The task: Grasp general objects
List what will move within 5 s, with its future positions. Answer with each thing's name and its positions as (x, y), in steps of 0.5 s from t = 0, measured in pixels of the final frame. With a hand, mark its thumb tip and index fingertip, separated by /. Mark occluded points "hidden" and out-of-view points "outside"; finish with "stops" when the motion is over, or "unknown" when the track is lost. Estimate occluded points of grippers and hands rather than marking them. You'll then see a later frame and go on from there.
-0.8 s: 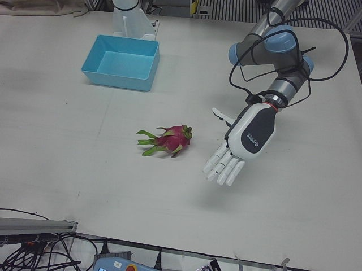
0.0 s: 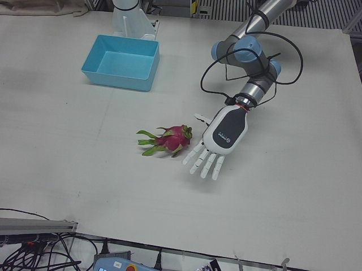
pink dragon fruit: (169, 140) (169, 140) (169, 140) (169, 140) (168, 138) (165, 138) (157, 139) (150, 141) (142, 142) stops
white five-fingered robot hand: (195, 115)/(184, 163) (189, 114)/(173, 158) (187, 116)/(176, 158) (186, 119)/(178, 158) (185, 118)/(181, 154) (182, 118)/(180, 149) (177, 119)/(176, 146) (172, 119)/(171, 143) (160, 114)/(152, 150) (146, 107)/(127, 156) (137, 107)/(113, 152)

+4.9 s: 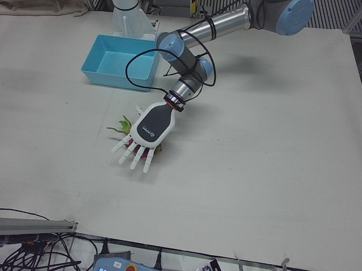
pink dragon fruit: (139, 142) (139, 142) (133, 144) (133, 144) (133, 144) (134, 143) (130, 138) (112, 124) (96, 87) (79, 51) (84, 39)
white five-fingered robot hand: (137, 106)/(113, 151) (138, 112)/(113, 154) (143, 120)/(117, 161) (144, 124)/(120, 164) (145, 127)/(122, 166) (145, 129)/(126, 161) (140, 128)/(126, 153) (124, 114)/(111, 141) (106, 79)/(91, 106) (88, 44)/(70, 70) (92, 35)/(73, 59)

